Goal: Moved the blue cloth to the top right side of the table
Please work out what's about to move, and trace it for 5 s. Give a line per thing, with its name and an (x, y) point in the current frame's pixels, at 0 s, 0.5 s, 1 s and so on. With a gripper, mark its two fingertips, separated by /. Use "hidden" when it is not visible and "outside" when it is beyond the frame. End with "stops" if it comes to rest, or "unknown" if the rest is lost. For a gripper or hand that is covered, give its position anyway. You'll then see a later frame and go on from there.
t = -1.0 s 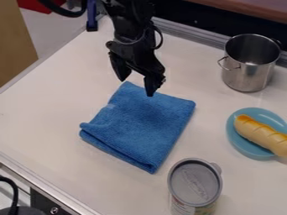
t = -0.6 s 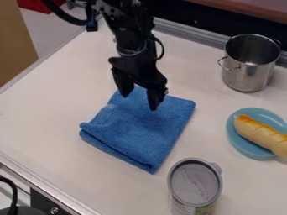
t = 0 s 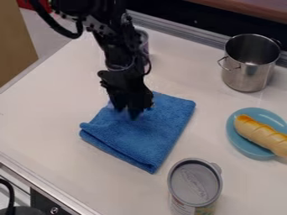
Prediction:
blue folded cloth: (139, 125) (139, 124) (139, 120) (138, 115) (137, 113) (136, 111) (139, 108) (155, 103) (169, 97) (171, 97) (171, 97)
black robot gripper: (120, 111)/(133, 119) (129, 125)/(132, 128) (131, 122)/(135, 124) (133, 118)/(137, 120) (133, 116)/(137, 117) (133, 114)/(138, 114) (138, 111)/(143, 111) (153, 106)/(158, 106) (167, 100)/(172, 100) (169, 99)/(174, 99) (167, 95)/(187, 92)

